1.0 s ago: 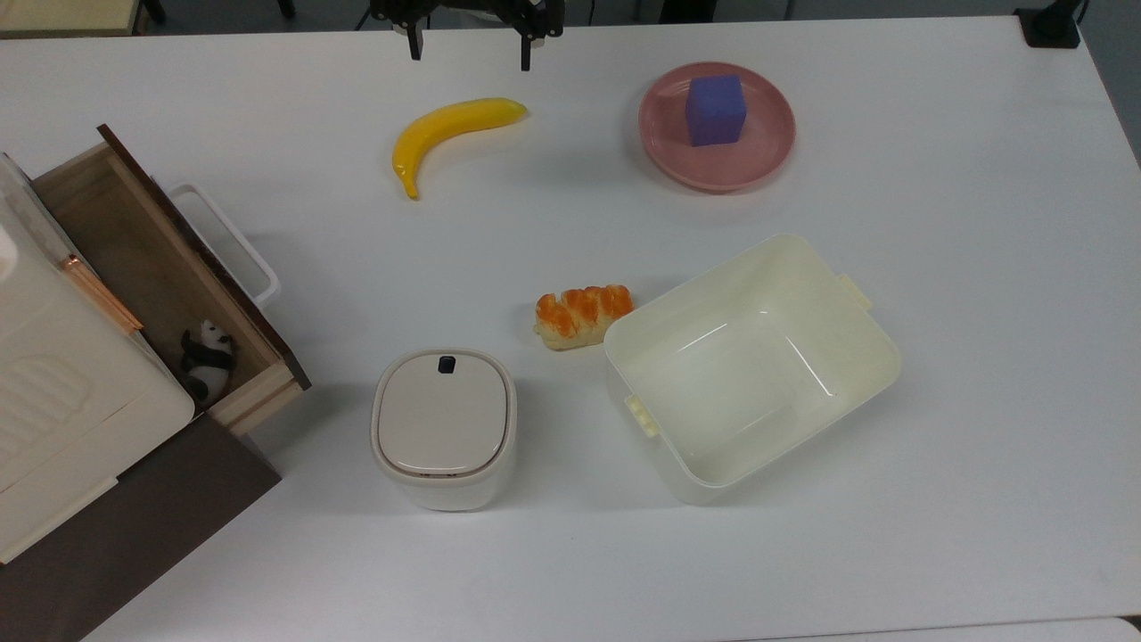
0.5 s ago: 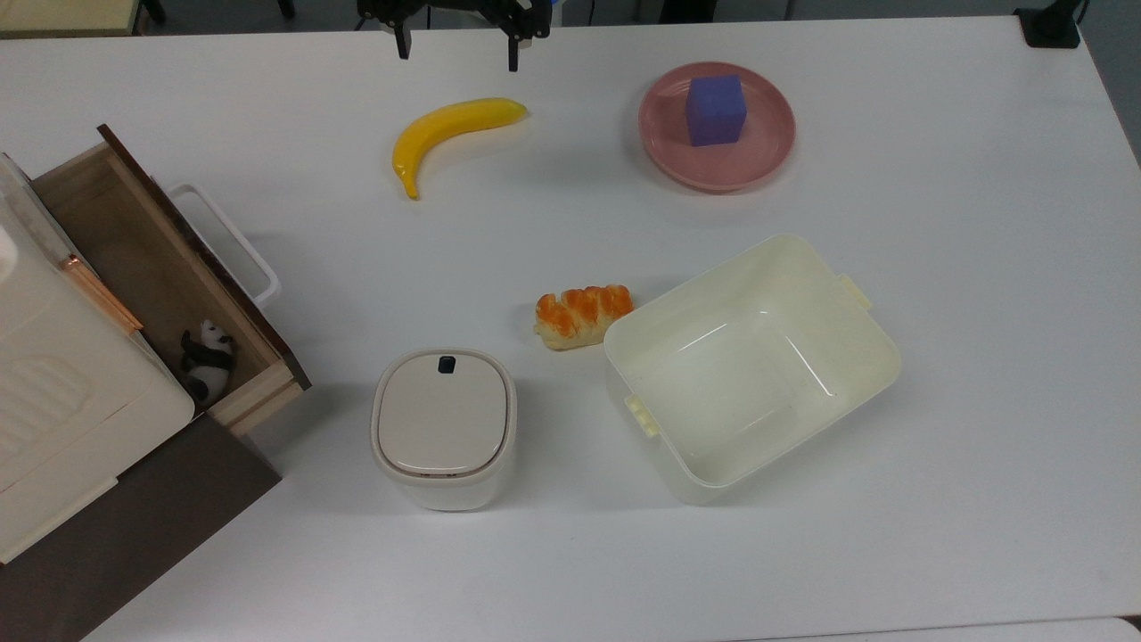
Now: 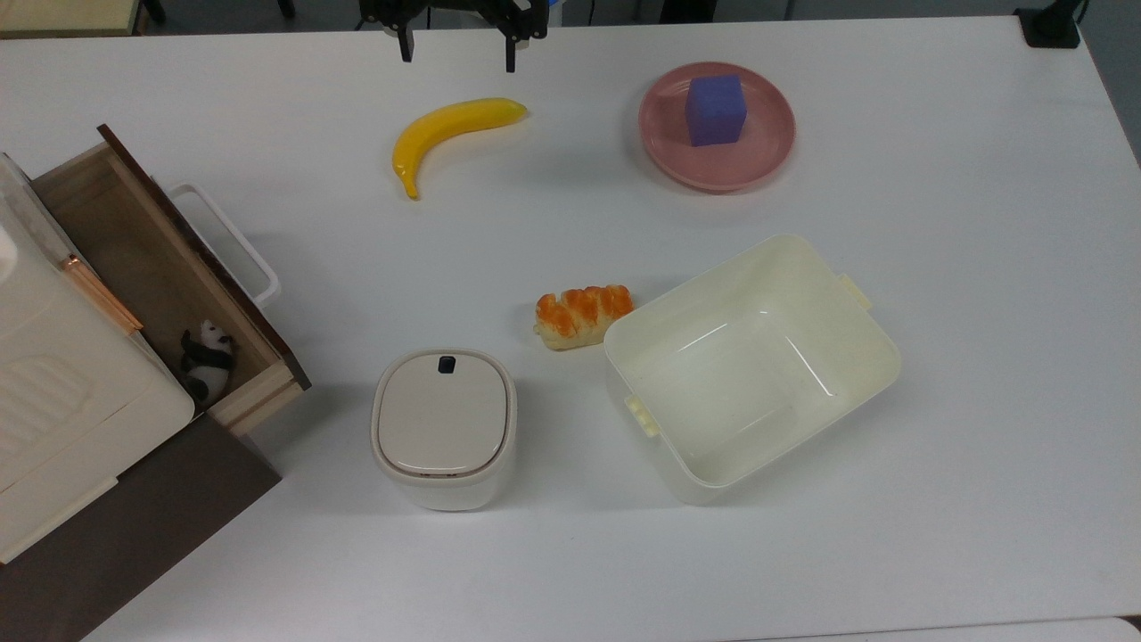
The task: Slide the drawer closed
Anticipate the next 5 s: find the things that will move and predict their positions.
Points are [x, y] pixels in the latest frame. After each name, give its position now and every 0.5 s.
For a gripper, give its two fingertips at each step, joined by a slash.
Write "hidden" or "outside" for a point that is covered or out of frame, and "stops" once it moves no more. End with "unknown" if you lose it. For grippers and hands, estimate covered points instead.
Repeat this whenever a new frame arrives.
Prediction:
wooden drawer with white handle: [164, 285] [164, 285] [164, 285] [164, 285] [164, 285] [155, 290] [109, 318] [86, 333] stops
gripper: [413, 53]/[508, 63] [456, 68]/[467, 69] [437, 78]/[438, 78] [381, 155]/[382, 155] [329, 230]/[331, 231] [256, 252]/[257, 254] [203, 283]/[205, 284] [177, 299]/[178, 301] [191, 308]/[194, 311] [328, 280]/[334, 282] [413, 150]/[451, 155]

